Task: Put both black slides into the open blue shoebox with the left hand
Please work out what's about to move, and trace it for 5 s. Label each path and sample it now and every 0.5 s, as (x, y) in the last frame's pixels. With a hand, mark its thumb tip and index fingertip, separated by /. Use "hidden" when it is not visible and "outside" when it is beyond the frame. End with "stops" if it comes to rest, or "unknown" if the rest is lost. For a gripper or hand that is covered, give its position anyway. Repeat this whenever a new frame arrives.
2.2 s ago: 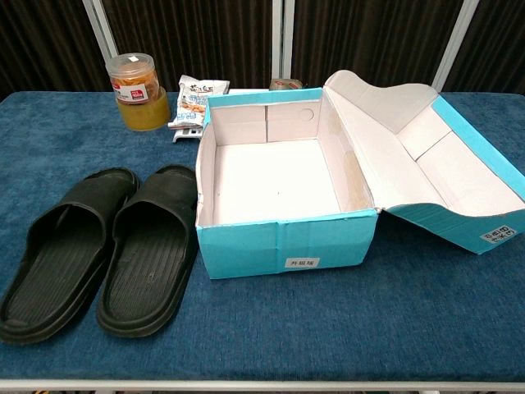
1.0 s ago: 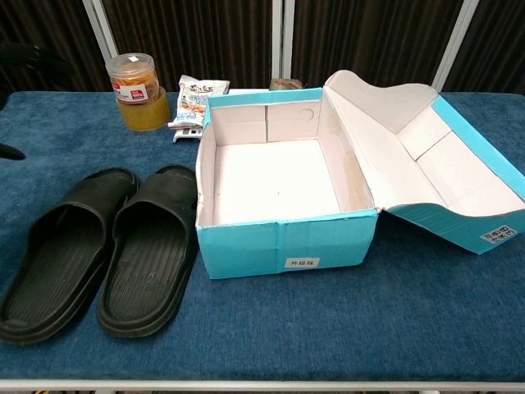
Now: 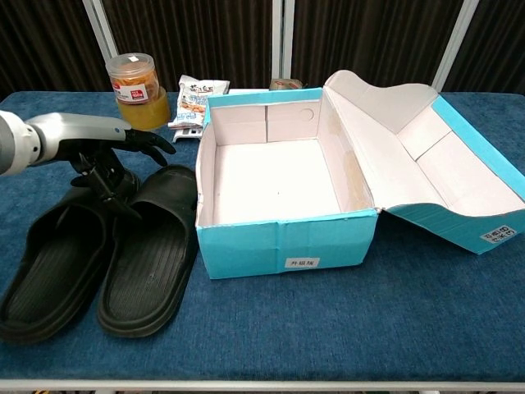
black slide sandal: (153, 249) (153, 249) (148, 227) (138, 153) (220, 66) (292, 98) (307, 124) (311, 147) (315, 168) (315, 177) (315, 176)
left robot hand: (140, 218)/(175, 152) (140, 224)/(170, 169) (126, 190)/(142, 147) (109, 123)/(117, 75) (192, 43)/(195, 0) (261, 77)/(260, 30) (275, 106)/(269, 63) (280, 131)/(272, 91) (287, 154)/(279, 116) (287, 175)/(286, 127) (273, 168)/(285, 98)

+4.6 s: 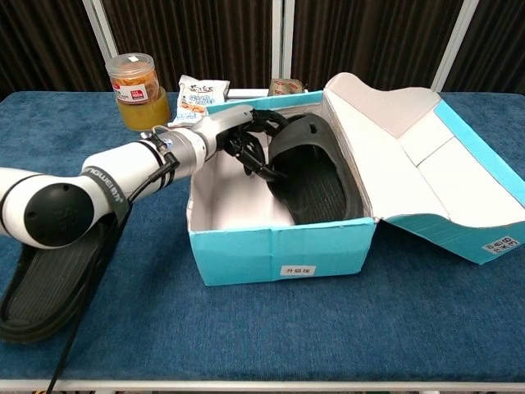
black slide sandal: (64, 255) (64, 255) (64, 255) (64, 255) (61, 259) (49, 232) (89, 125) (171, 69) (219, 104) (229, 143) (235, 172)
left robot hand: (286, 178)/(288, 125) (269, 165)/(285, 91) (127, 188)/(161, 114) (54, 212)/(97, 142) (72, 223)/(108, 169) (52, 184)/(80, 143) (79, 86)/(96, 54) (156, 37)/(162, 4) (197, 72)/(205, 23) (212, 115)/(224, 62) (223, 143)/(231, 99)

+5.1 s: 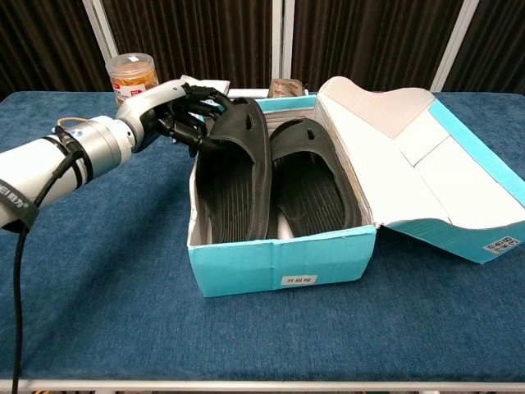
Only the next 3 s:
black slide sandal: (235, 176) (239, 181) (242, 178) (243, 177) (246, 179) stops
left robot hand: (225, 149)/(232, 106) (233, 169)/(238, 116) (197, 157)/(225, 96) (205, 170)/(238, 117) (213, 180)/(246, 128) outside outside

